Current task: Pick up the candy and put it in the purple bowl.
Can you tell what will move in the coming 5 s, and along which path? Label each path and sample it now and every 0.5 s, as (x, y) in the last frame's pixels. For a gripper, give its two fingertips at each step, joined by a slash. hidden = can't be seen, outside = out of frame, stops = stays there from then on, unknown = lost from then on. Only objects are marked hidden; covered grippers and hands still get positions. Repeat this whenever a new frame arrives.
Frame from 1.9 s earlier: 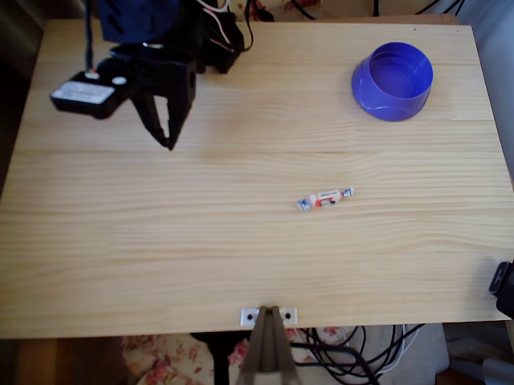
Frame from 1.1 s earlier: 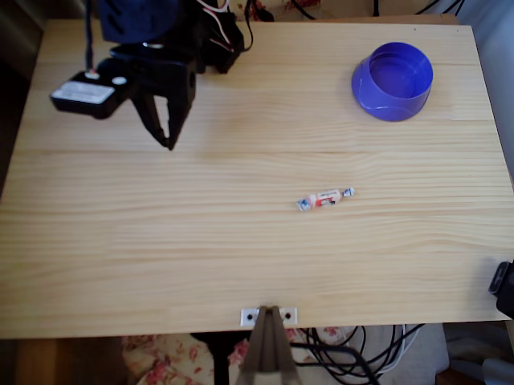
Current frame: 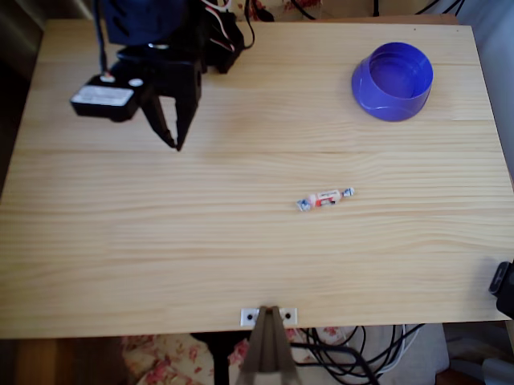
gripper: (177, 150)/(177, 150) (176, 149)/(176, 149) (181, 146)/(181, 146) (204, 160)/(203, 160) (248, 168)/(248, 168) (295, 157)/(295, 157) (312, 175)/(312, 177) (328, 189)/(326, 197) (330, 196)/(329, 207) (332, 185)/(332, 195) (322, 192)/(322, 203)

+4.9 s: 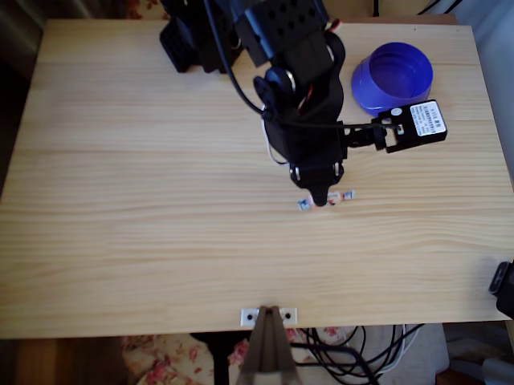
wrapped candy: (326, 200) (324, 197) (323, 195) (347, 161) (388, 105) (429, 50) (406, 74) (398, 84) stops
gripper: (324, 191)/(324, 202) (321, 193)/(321, 201) (319, 195)/(318, 201) (368, 149)/(364, 156) (459, 19)/(458, 27) (433, 44)/(433, 51) (403, 65)/(402, 76) (413, 65)/(413, 67) (390, 138)/(390, 138) (173, 199)/(173, 199) (162, 149)/(162, 149)

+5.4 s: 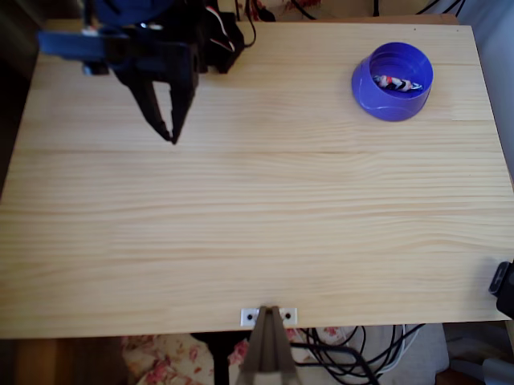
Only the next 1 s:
gripper: (173, 143)/(172, 143) (181, 146)/(181, 146) (183, 146)/(183, 146)

